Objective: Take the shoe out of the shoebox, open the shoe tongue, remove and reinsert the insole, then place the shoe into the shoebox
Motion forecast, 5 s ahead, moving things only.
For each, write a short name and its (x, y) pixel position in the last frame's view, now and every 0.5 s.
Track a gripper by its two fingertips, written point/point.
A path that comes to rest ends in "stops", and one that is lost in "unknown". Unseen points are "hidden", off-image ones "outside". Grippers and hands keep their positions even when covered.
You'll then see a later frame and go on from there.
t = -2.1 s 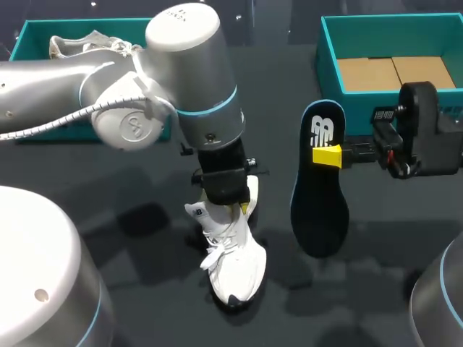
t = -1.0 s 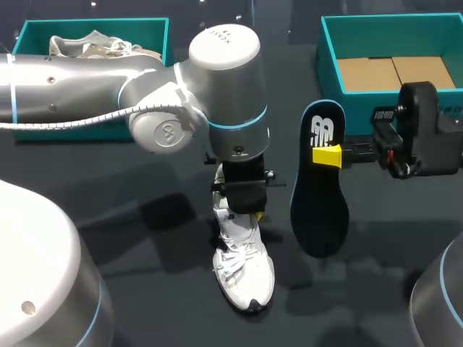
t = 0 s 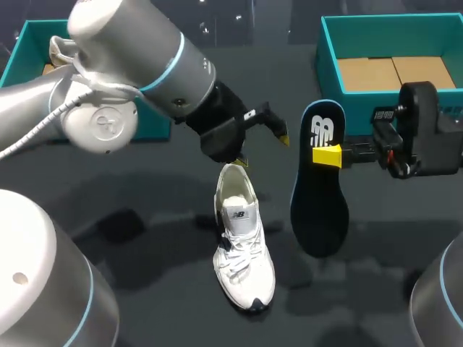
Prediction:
black and blue insole: (320, 180) (320, 180) (320, 180) (330, 170) (339, 150) (332, 137) (322, 127) (311, 113) (291, 113) (274, 115) (265, 117)
robot's left gripper: (285, 144)/(249, 163) (274, 137)/(242, 159) (259, 117)/(235, 144) (243, 106)/(226, 138) (230, 101)/(220, 135) (224, 102)/(216, 135) (222, 93)/(214, 126) (223, 91)/(217, 125) (232, 97)/(227, 129) (237, 89)/(233, 121) (248, 91)/(244, 118)
robot's right gripper: (311, 157)/(311, 156) (311, 157)/(311, 156) (311, 157)/(311, 156) (322, 145)/(321, 144) (330, 114)/(330, 114) (329, 111)/(328, 112) (316, 92)/(316, 93) (297, 80)/(297, 82) (279, 81)/(279, 83) (260, 81)/(260, 83) (249, 83)/(249, 85)

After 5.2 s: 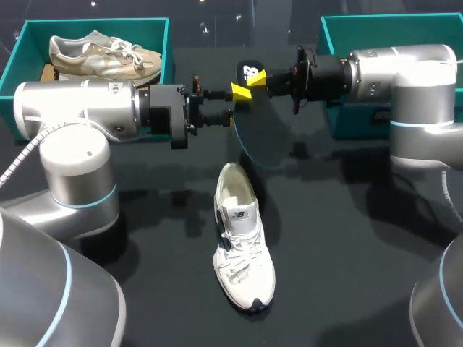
black and blue insole: (261, 118) (258, 120) (258, 119) (249, 116) (221, 128) (209, 127) (207, 118) (211, 95) (202, 87) (206, 96) (215, 114)
robot's left gripper: (249, 96)/(247, 115) (254, 102)/(252, 112) (255, 107)/(254, 113) (250, 110)/(250, 112) (221, 119)/(221, 121) (207, 124)/(207, 127) (205, 120)/(205, 123) (210, 108)/(211, 111) (202, 96)/(203, 97) (209, 101)/(209, 101) (216, 112)/(216, 111)
robot's right gripper: (247, 84)/(247, 86) (245, 88)/(245, 90) (244, 88)/(244, 90) (249, 84)/(248, 97) (273, 81)/(269, 116) (279, 83)/(275, 119) stops

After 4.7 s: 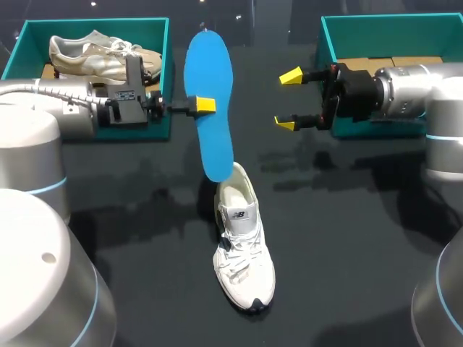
black and blue insole: (211, 103) (217, 121) (223, 127) (229, 132) (234, 137) stops
robot's left gripper: (213, 106)/(214, 105) (218, 118)/(219, 117) (227, 128)/(227, 126) (232, 129)/(232, 128) stops
robot's right gripper: (280, 83)/(275, 119) (280, 83)/(275, 119) (280, 83)/(275, 119) (279, 86)/(276, 121) (284, 81)/(288, 114) (269, 61)/(289, 96) (247, 60)/(283, 87) (222, 65)/(266, 84) (210, 73)/(258, 82) (211, 70)/(258, 81) (235, 65)/(277, 87)

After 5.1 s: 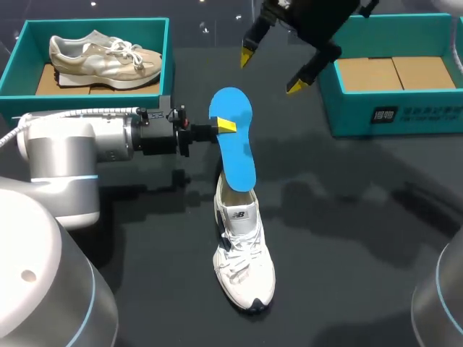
black and blue insole: (234, 137) (234, 137) (234, 137) (236, 133) (235, 116) (231, 105) (227, 96) (225, 89) (224, 89) (222, 93) (224, 94)
robot's left gripper: (235, 130)/(235, 128) (235, 130)/(235, 128) (235, 130)/(235, 128) (236, 129)/(236, 127) (238, 116)/(238, 115) (233, 114)/(233, 115) (231, 116)/(231, 117) (229, 103)/(229, 106) (225, 94)/(226, 96) (223, 94)/(223, 97) (222, 89)/(222, 92)
robot's right gripper: (240, 67)/(281, 90) (264, 74)/(296, 104) (282, 80)/(302, 116) (297, 84)/(306, 123) (298, 87)/(303, 127) (296, 88)/(297, 127) stops

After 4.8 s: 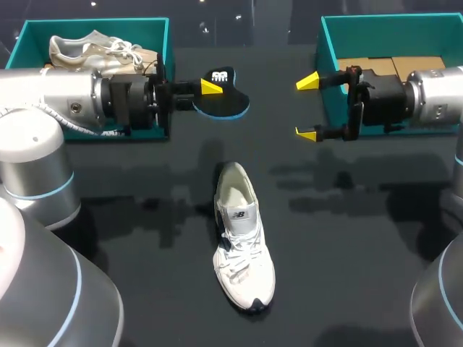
black and blue insole: (221, 95) (227, 93) (236, 91) (240, 89) (244, 87) (249, 87) (252, 88) (252, 90) (255, 93) (260, 95) (261, 90)
robot's left gripper: (222, 94)/(222, 97) (228, 87)/(228, 90) (236, 86)/(236, 88) (238, 84)/(238, 86) (243, 83)/(243, 85) (249, 82)/(249, 84) (252, 83)/(251, 85) (252, 85)/(252, 87) (252, 86)/(252, 88) (228, 76)/(223, 106) (212, 75)/(199, 114)
robot's right gripper: (296, 90)/(295, 129) (294, 91)/(294, 129) (278, 95)/(280, 128) (271, 95)/(273, 126) (258, 92)/(262, 119) (251, 97)/(253, 115) (247, 97)/(248, 109) (249, 98)/(250, 107) (250, 102)/(250, 103) (259, 106)/(259, 107) (259, 107)/(259, 108)

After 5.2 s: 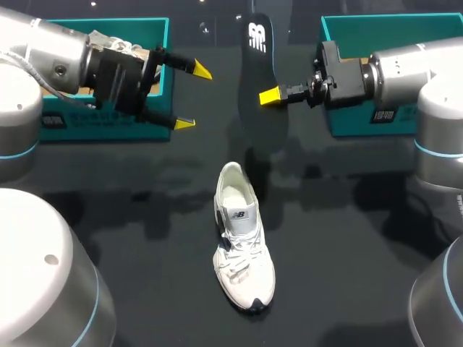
black and blue insole: (260, 87) (255, 85) (250, 86) (241, 95) (235, 101) (229, 106) (223, 114) (226, 121) (230, 124) (231, 126) (234, 127)
robot's left gripper: (210, 80)/(195, 120) (186, 108)/(170, 150) (184, 113)/(172, 156) (186, 145)/(177, 183) (193, 163)/(186, 199) (195, 166)/(188, 202) (202, 179)/(196, 213) (209, 179)/(204, 212) (213, 180)/(208, 214) stops
robot's right gripper: (259, 102)/(259, 103) (253, 104)/(253, 104) (250, 103)/(250, 104) (238, 114)/(238, 114) (232, 122)/(232, 122) (228, 124)/(229, 124) (219, 133)/(220, 133) (221, 142)/(222, 142) (225, 144)/(225, 144) (227, 147)/(227, 146) (230, 148)/(230, 147)

